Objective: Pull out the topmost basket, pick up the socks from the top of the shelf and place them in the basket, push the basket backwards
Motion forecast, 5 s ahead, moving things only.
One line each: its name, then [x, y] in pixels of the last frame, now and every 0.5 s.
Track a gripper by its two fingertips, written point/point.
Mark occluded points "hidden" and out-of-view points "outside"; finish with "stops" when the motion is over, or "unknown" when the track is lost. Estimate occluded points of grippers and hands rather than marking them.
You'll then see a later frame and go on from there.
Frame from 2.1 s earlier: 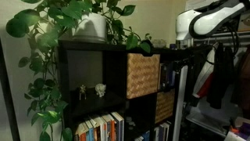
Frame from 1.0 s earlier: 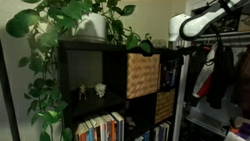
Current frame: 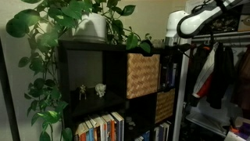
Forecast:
woven wicker basket: [143, 75] [143, 75] [143, 75] [143, 75] [143, 75] [143, 75] [144, 76] [145, 77] [147, 78] stops
gripper: [170, 68]/[165, 71] [159, 59]/[157, 63] [152, 56]/[150, 60] [148, 56]/[146, 60] [148, 57]/[147, 62] [148, 58]/[148, 63] [149, 58]/[150, 63] [153, 58]/[156, 63] [157, 59]/[162, 64] [156, 55]/[158, 60] [158, 47]/[156, 52]

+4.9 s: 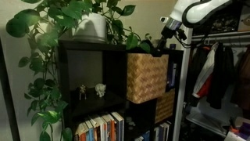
black sock: [146, 44] [146, 44] [146, 44] [146, 44] [146, 44] [146, 44] [145, 44] [147, 43] [152, 43] [157, 49] [157, 52]
gripper: [157, 49]/[156, 53] [160, 43]/[157, 47] [159, 42]/[154, 46] [154, 41]/[148, 44] [150, 43]/[145, 46] [146, 45]/[143, 47] [145, 46]/[144, 46] [148, 45]/[147, 45] [155, 43]/[154, 43] [161, 48]/[161, 48] [160, 53]/[159, 54]

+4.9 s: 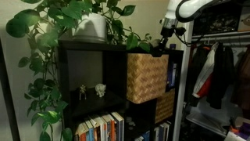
gray sock: [159, 43] [159, 43] [159, 43] [159, 43] [159, 43] [159, 43] [159, 43] [159, 44] [162, 44] [164, 45] [163, 49]
gripper: [160, 53]/[160, 53] [159, 51]/[157, 53] [161, 44]/[157, 47] [163, 42]/[159, 46] [162, 38]/[159, 44] [160, 40]/[157, 46] [158, 43]/[156, 47] [157, 43]/[157, 45] [160, 42]/[159, 44] [163, 44]/[163, 46] [161, 48]/[160, 50]

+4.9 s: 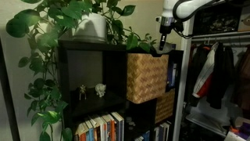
gray sock: [163, 48] [160, 51] [157, 53] stops
gripper: [161, 48]/[161, 50] [155, 51]/[155, 53] [154, 54]/[154, 56] [154, 49]/[154, 53] [156, 45]/[155, 49] [160, 42]/[156, 45] [159, 43]/[153, 45] [156, 42]/[149, 44] [153, 42]/[147, 44] [151, 45]/[145, 47] [148, 47]/[144, 48]

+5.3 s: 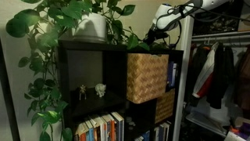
orange patterned sock: [146, 44] [148, 45] [153, 45] [157, 46] [157, 52] [152, 54] [150, 54] [150, 54] hidden hidden hidden
gripper: [147, 47]/[145, 48] [148, 47]/[147, 47] [155, 47]/[154, 47] [161, 48]/[160, 48] [161, 54]/[161, 54] [155, 57]/[155, 58] [150, 60]/[149, 60] [153, 57]/[150, 58] [155, 50]/[150, 51] [154, 49]/[150, 50] [158, 49]/[152, 50]

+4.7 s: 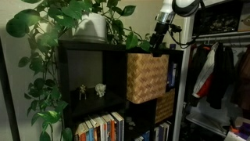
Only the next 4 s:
gripper: [155, 49]/[150, 51] [160, 49]/[153, 50] [164, 57]/[159, 57] [160, 62]/[160, 62] [158, 63]/[158, 63] [154, 63]/[154, 63] [151, 62]/[151, 62] [153, 64]/[151, 64] [163, 63]/[156, 64]

